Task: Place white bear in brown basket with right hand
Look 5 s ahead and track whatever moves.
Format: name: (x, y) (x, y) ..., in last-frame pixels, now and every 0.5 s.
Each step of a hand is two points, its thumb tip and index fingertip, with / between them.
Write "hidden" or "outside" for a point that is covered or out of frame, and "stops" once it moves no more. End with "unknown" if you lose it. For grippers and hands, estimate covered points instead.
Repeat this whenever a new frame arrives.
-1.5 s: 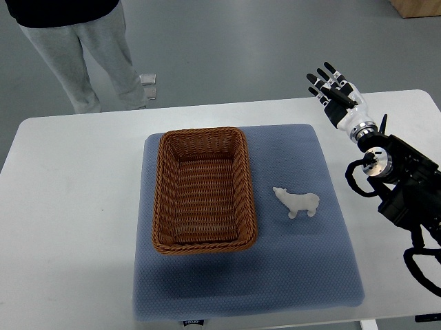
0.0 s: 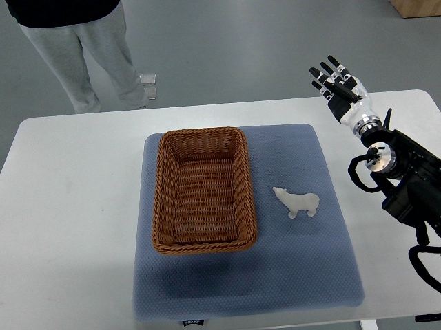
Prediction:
white toy polar bear: (297, 203) (297, 203) (297, 203) (297, 203) (297, 203) (297, 203) (297, 203) (296, 204) (296, 203) (287, 170) (231, 166)
black and white robot hand: (325, 83)/(329, 57) (317, 69)/(323, 38) (284, 83)/(287, 43) (292, 156)/(262, 115) (314, 186)/(279, 149) (312, 208)/(277, 173) (303, 215)/(274, 185) (298, 213)/(278, 190) (296, 211)/(281, 190) (287, 179)/(272, 157) (236, 175)/(216, 155)

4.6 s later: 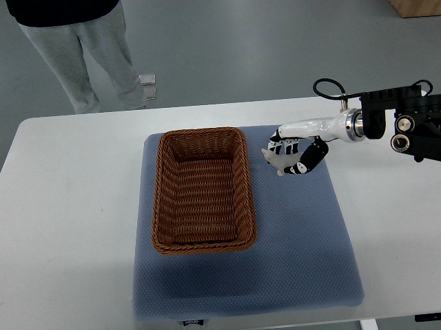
white toy polar bear: (285, 162) (217, 167) (189, 183) (189, 203) (192, 204) stops
black and white robot hand: (285, 171)/(270, 148) (223, 176)/(202, 156) (196, 193)/(174, 174) (195, 213)/(174, 195) (200, 215)/(174, 197) (209, 219)/(167, 195) (212, 198)/(170, 169) (212, 113)/(192, 69) (241, 70)/(238, 28) (291, 67)/(295, 41) (315, 80)/(321, 56)

